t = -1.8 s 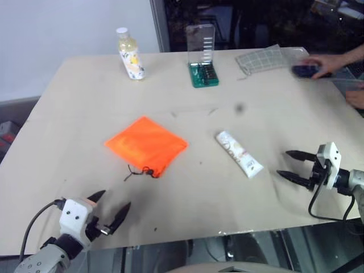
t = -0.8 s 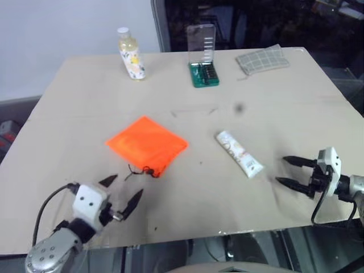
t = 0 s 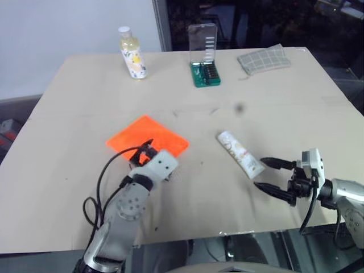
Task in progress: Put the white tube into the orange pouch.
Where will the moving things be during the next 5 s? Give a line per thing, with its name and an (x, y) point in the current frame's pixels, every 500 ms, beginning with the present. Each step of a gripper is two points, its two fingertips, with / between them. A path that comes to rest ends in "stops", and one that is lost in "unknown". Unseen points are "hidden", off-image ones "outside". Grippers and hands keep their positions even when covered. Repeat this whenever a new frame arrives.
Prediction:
white tube: (241, 154) (241, 154) (242, 154) (242, 154) (241, 154) (241, 154) (241, 154) (239, 152) (237, 150) (214, 151) (193, 162)
left gripper: (153, 139)/(169, 156) (149, 139)/(165, 156) (145, 140)/(162, 156) (146, 141)/(158, 154) (150, 144)/(157, 149) (147, 136)/(163, 149) (144, 132)/(166, 151) (147, 137)/(162, 150) (149, 142)/(158, 148) (155, 145)/(160, 147) (158, 143)/(163, 145)
right gripper: (253, 183)/(260, 160) (253, 181)/(261, 159) (254, 180)/(262, 157) (248, 177)/(259, 155) (241, 168)/(256, 149) (237, 165)/(254, 148) (237, 165)/(254, 148) (238, 163)/(251, 151) (238, 161)/(247, 153) (220, 161)/(225, 154) (201, 171)/(205, 163)

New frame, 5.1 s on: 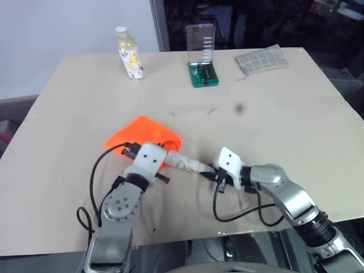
orange drawstring pouch: (144, 143) (155, 141) (158, 140) (161, 139) (161, 137) stops
white tube: (191, 164) (169, 144) (174, 143) (169, 140) (166, 140) (163, 139) (171, 141) (170, 140) (168, 139) (165, 138) (164, 138)
left gripper: (159, 143)/(163, 144) (173, 151)/(178, 152) (178, 146)/(183, 147) (180, 134)/(185, 136) (181, 129)/(184, 131) (181, 123)/(183, 126) (180, 122)/(182, 125) stops
right gripper: (199, 173)/(202, 165) (183, 150)/(185, 146) (184, 153)/(192, 139) (188, 155)/(199, 136) (176, 159)/(187, 141) (168, 162)/(180, 143) (175, 163)/(188, 147) (170, 160)/(181, 151) (161, 161)/(172, 155) (156, 162)/(170, 152) (167, 159)/(172, 154)

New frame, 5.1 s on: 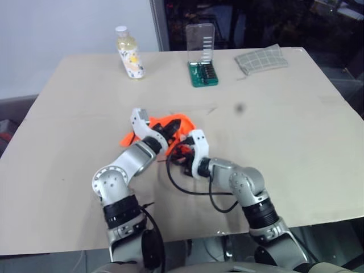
orange drawstring pouch: (160, 135) (160, 134) (165, 131) (173, 131) (192, 132) (205, 146) (210, 145) (211, 144) (209, 144) (205, 144) (205, 133)
left gripper: (180, 119)/(181, 122) (181, 118)/(183, 121) (189, 115)/(191, 118) (173, 130)/(184, 144) (154, 120)/(163, 136) (189, 95)/(196, 120) (216, 116)/(214, 141) (223, 125)/(217, 149) (223, 126)/(218, 144) (222, 125)/(220, 133) (226, 101)/(227, 109)
right gripper: (169, 159)/(172, 155) (191, 143)/(193, 140) (192, 106)/(195, 104) (191, 60)/(195, 57) (209, 69)/(212, 66) (212, 141)/(212, 137) (217, 149)/(217, 145) (216, 151)/(216, 147) (213, 147)/(212, 143) (210, 139)/(210, 135) (221, 4)/(225, 1)

